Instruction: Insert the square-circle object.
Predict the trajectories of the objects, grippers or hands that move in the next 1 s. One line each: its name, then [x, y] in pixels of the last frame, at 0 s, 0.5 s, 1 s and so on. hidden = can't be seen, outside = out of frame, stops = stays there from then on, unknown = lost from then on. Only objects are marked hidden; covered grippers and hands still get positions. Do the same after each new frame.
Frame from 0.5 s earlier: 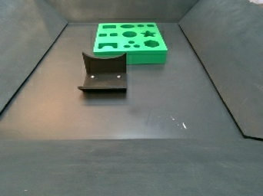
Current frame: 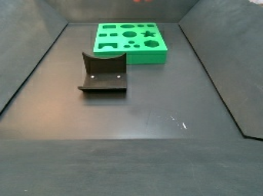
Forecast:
red two-pronged square-circle peg: [142, 0] [146, 6] [147, 11]

